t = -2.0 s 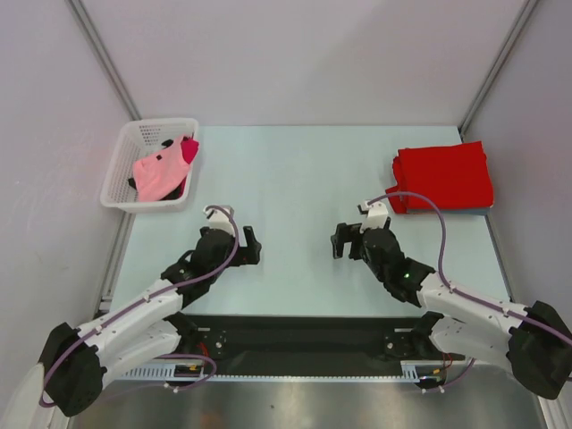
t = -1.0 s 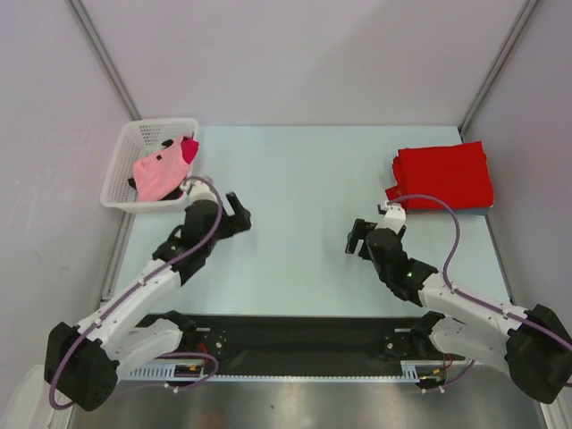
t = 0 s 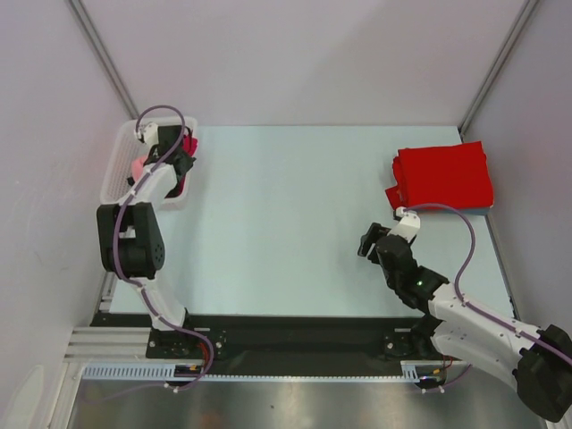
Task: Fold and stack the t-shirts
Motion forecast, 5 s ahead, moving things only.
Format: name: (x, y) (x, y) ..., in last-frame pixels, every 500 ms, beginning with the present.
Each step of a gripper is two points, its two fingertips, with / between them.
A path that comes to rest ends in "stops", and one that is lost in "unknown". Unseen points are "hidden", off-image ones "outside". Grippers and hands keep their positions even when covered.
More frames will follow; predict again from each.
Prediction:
pink t-shirt: (161, 171) (164, 152) (269, 166) (295, 213) (293, 216) (292, 216) (289, 207) (284, 195) (273, 157) (289, 200) (304, 237)
robot's left gripper: (183, 166)/(183, 166) (157, 140)/(157, 140) (281, 114)/(281, 114) (253, 217)/(274, 207) (249, 205)/(274, 199) (274, 173)/(289, 171) (283, 185)/(291, 184) (281, 162)/(281, 162) (317, 219)/(321, 220) (301, 243)/(328, 252) (260, 218)/(276, 214)
robot's right gripper: (363, 237)/(385, 242) (363, 236)/(384, 241) (364, 235)/(385, 240) (372, 233)/(392, 240) (356, 233)/(366, 235) (355, 224)/(362, 226) (357, 225)/(364, 227) (360, 223)/(367, 224) (379, 219)/(387, 223) (364, 231)/(380, 236) (301, 244)/(320, 238)

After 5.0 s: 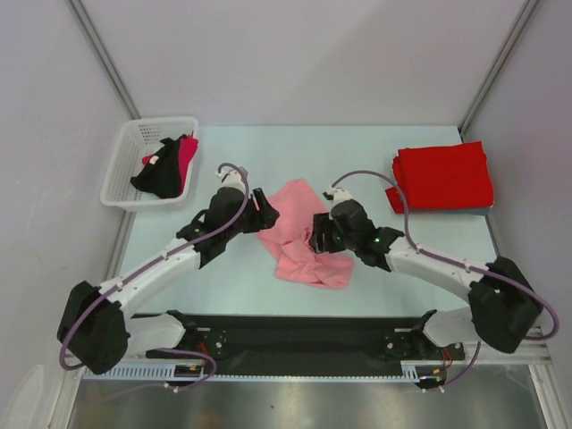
pink t-shirt: (304, 237) (304, 237) (305, 236) (306, 236) (306, 236) (302, 235) (280, 191) (290, 221) (299, 233) stops
robot's left gripper: (260, 216)/(278, 213) (266, 229)/(280, 226) (262, 229)/(272, 226) (259, 228)/(274, 225) (266, 228)/(267, 228) (262, 200)/(262, 200) (191, 113)/(191, 113) (199, 170)/(199, 170) (206, 185)/(206, 185) stops
robot's right gripper: (310, 243)/(326, 239) (290, 248)/(303, 243) (323, 239)/(323, 239) (328, 244)/(328, 244) (332, 240)/(332, 240) (362, 225)/(362, 225) (408, 176)/(408, 176) (394, 238)/(396, 240) (369, 258)/(378, 262) (361, 288)/(369, 293) (358, 287)/(367, 292)

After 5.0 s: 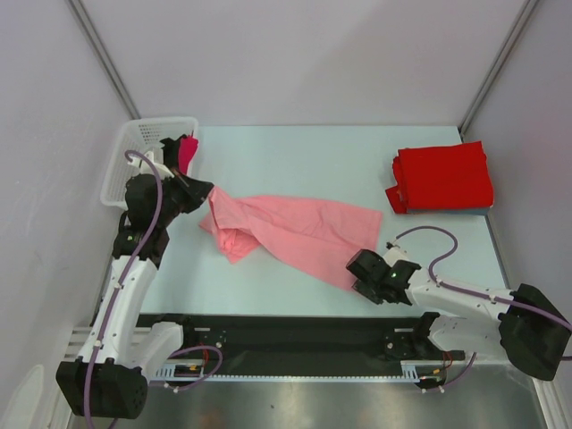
pink t-shirt: (299, 234) (299, 232) (284, 206) (286, 149) (289, 176) (293, 197) (291, 86) (294, 153) (294, 187) (296, 197) (296, 199)
robot's left gripper: (210, 184)/(210, 184) (210, 183)/(210, 183) (209, 151)/(209, 151) (141, 83)/(141, 83) (62, 85)/(62, 85) (187, 95)/(187, 95) outside (209, 171)/(209, 171) (209, 221)/(209, 221) (206, 238)/(206, 238) (212, 247)/(212, 247)
robot's right gripper: (358, 287)/(366, 292) (367, 274)/(367, 274) (380, 183)/(380, 183) (434, 109)/(434, 109) (486, 123)/(486, 123) (405, 128)/(405, 128) (424, 43)/(424, 43) (384, 163)/(384, 163) (382, 213)/(382, 213) (390, 252)/(390, 252) (387, 260)/(387, 260)

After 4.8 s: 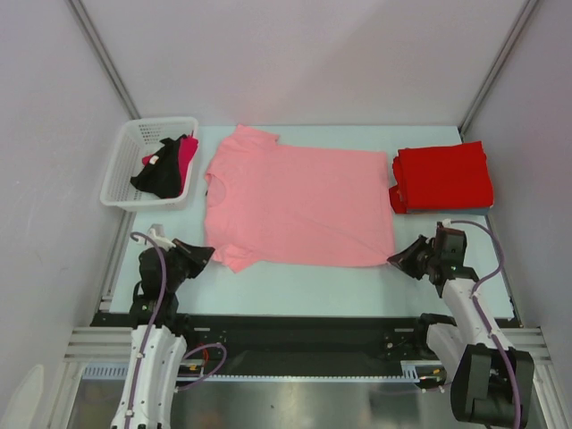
pink t-shirt: (297, 202) (295, 194) (295, 188) (295, 185) (295, 184) (295, 183) (295, 183) (295, 183) (295, 184) (299, 187) (301, 189)
robot's left gripper: (212, 249)/(212, 249) (208, 218)/(208, 218) (207, 192)/(207, 192) (209, 172)/(209, 172) (214, 167)/(214, 167) (216, 164)/(216, 164) (217, 170)/(227, 159) (211, 214)/(222, 202) (202, 229)/(211, 212) (209, 233)/(217, 219) (225, 235)/(233, 224)
robot's right gripper: (390, 260)/(390, 260) (387, 234)/(387, 234) (387, 217)/(387, 217) (388, 209)/(388, 209) (386, 205)/(387, 205) (386, 203)/(388, 205) (383, 207)/(391, 217) (383, 233)/(387, 241) (384, 224)/(384, 224) (393, 239)/(393, 239) (392, 241)/(392, 241)

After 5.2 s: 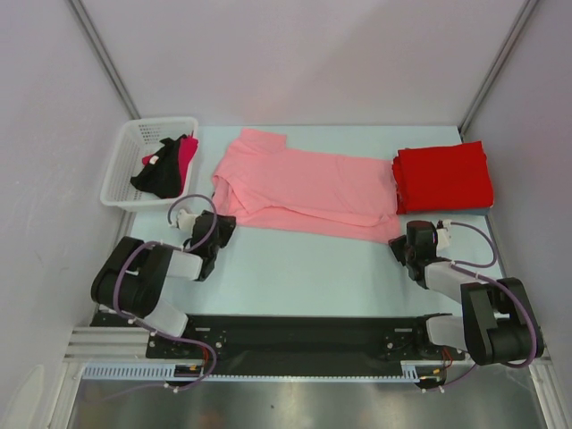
pink t-shirt: (301, 189) (305, 191) (307, 194) (308, 197) (307, 196) (301, 192) (316, 188) (325, 189) (296, 168) (268, 148) (280, 183)
robot's left gripper: (228, 227)/(233, 217) (207, 217)/(208, 216) (198, 222)/(201, 214) (222, 232)/(225, 224) (225, 222)/(225, 222) (198, 207)/(198, 207) (183, 184)/(183, 184) (195, 185)/(195, 185) (166, 126)/(166, 126) (146, 112)/(146, 112) (137, 117)/(137, 117)
robot's right gripper: (392, 241)/(392, 241) (399, 240)/(399, 240) (404, 248)/(404, 248) (401, 252)/(401, 252) (401, 252)/(401, 252) (394, 217)/(394, 217) (398, 166)/(398, 166) (409, 132)/(409, 132) (409, 129)/(409, 129) (427, 120)/(427, 120) (436, 128)/(436, 128)

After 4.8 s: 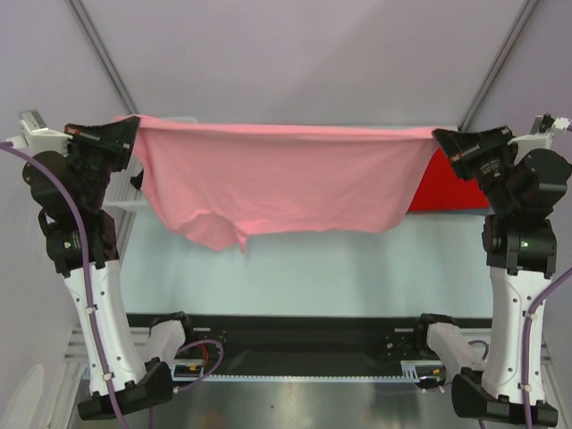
pink t-shirt: (279, 180) (282, 189) (277, 84) (289, 156) (290, 187) (291, 208) (295, 218) stops
robot's left gripper: (135, 117)/(135, 117) (169, 130)/(169, 130) (161, 37)/(161, 37) (202, 169)/(202, 169) (203, 215)/(203, 215) (206, 247)/(206, 247) (186, 267)/(193, 251) (193, 267)/(200, 251) (201, 261)/(204, 254) (193, 250)/(193, 249) (165, 262)/(171, 247)
robot's right gripper: (437, 130)/(437, 130) (412, 128)/(412, 128) (416, 68)/(416, 68) (392, 172)/(392, 172) (393, 209)/(393, 209) (394, 247)/(394, 247) (400, 264)/(400, 264) (398, 266)/(399, 267) (396, 268)/(396, 268) (397, 267)/(397, 267) (401, 268)/(401, 268)

